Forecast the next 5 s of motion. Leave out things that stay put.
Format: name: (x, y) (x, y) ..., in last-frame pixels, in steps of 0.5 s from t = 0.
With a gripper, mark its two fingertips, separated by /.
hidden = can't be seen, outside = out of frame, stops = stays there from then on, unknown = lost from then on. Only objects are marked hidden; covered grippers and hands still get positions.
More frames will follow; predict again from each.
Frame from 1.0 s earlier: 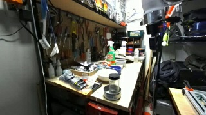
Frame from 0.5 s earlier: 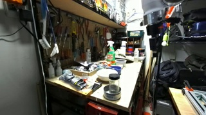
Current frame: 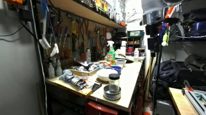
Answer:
small clear plastic cup with blue label: (100, 67) (100, 67) (100, 67) (100, 67) (100, 67) (100, 67) (100, 67) (100, 67) (100, 67) (100, 66) (101, 61)
gripper: (157, 52)/(154, 57) (140, 53)/(135, 57) (132, 53)/(126, 57) (127, 54)/(119, 56) (119, 57)/(110, 58) (114, 58)/(104, 59) (107, 64)/(101, 64) (108, 64)/(102, 65) (109, 67)/(105, 67) (107, 67)/(106, 68) (106, 61)/(104, 61)

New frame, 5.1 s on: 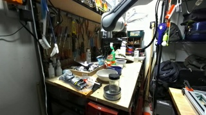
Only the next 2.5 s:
small clear plastic cup with blue label: (101, 60) (107, 53) (119, 57) (123, 60) (121, 61) (120, 63)
gripper: (106, 59)/(105, 60) (112, 52)/(111, 53) (124, 56)/(123, 56) (126, 56)/(124, 56) (122, 55)/(121, 55) (123, 59)/(122, 59)

